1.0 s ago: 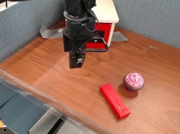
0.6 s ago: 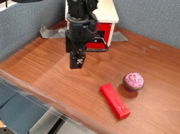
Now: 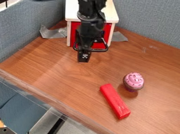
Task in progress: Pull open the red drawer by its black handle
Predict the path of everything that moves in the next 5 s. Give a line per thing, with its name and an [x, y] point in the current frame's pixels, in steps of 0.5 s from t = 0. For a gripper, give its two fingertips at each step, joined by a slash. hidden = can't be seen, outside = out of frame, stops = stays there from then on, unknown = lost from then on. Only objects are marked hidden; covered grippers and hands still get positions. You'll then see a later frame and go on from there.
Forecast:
red drawer with black handle: [90, 36] [90, 36] [90, 36] [90, 36] [91, 37] [91, 39] [92, 42] [93, 45] [95, 49] [95, 50] [96, 51]
black robot gripper: [83, 62]/[80, 47] [88, 62]/[88, 48] [93, 61]/[92, 48] [92, 61]/[92, 49] [92, 62]/[92, 54] [92, 67]/[92, 60] [93, 71]/[92, 66] [94, 77]/[94, 73] [96, 84]/[96, 80] [98, 88]/[97, 78] [99, 92]/[99, 76]

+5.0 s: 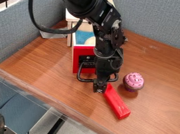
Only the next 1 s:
black robot gripper: [99, 92]/[99, 76] [96, 79]/[95, 63] [89, 57]/[86, 42]

